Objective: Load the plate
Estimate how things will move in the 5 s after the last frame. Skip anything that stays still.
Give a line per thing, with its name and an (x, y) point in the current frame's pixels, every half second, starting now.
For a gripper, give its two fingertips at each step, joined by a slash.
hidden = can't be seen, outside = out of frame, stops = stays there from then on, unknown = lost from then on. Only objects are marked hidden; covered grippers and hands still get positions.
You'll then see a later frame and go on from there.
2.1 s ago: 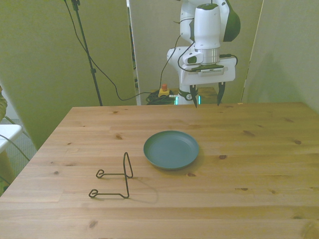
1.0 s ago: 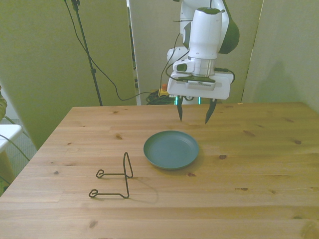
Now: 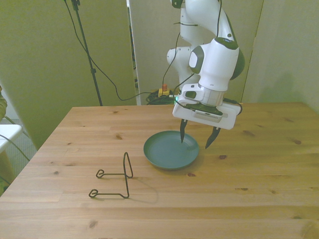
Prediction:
teal plate: (171, 150) (171, 150) (171, 150) (166, 150) (166, 145) (166, 141) (164, 126) (158, 109) (143, 102) (129, 101) (117, 103)
robot gripper: (182, 143)/(205, 149) (180, 146)/(203, 153) (179, 147)/(198, 154) (181, 149)/(192, 153) (185, 143)/(192, 146) (189, 137)/(191, 138) (186, 116)/(188, 117) (178, 94)/(180, 94) (161, 82)/(164, 83) (145, 76)/(150, 78) (130, 75)/(135, 77)

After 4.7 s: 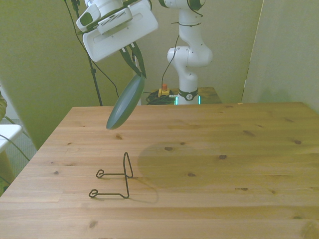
teal plate: (126, 102) (112, 104) (107, 115) (110, 121) (113, 128) (116, 135) (119, 141) (119, 144) (117, 147) (114, 149) (113, 150)
robot gripper: (141, 77)/(146, 79) (123, 75)/(128, 77) (116, 84)/(123, 84) (117, 90)/(123, 90) (118, 96)/(124, 96) (120, 103)/(125, 102) (121, 109)/(127, 108) (121, 113)/(127, 112) (119, 116)/(125, 115) (116, 118)/(123, 118) (115, 119)/(122, 119)

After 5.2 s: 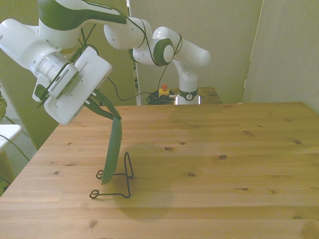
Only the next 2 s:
teal plate: (113, 150) (114, 154) (115, 156) (114, 160) (113, 161)
robot gripper: (115, 119)/(122, 119) (116, 123)/(122, 122) (117, 125)/(124, 125) (116, 129)/(123, 128) (116, 130)/(123, 130)

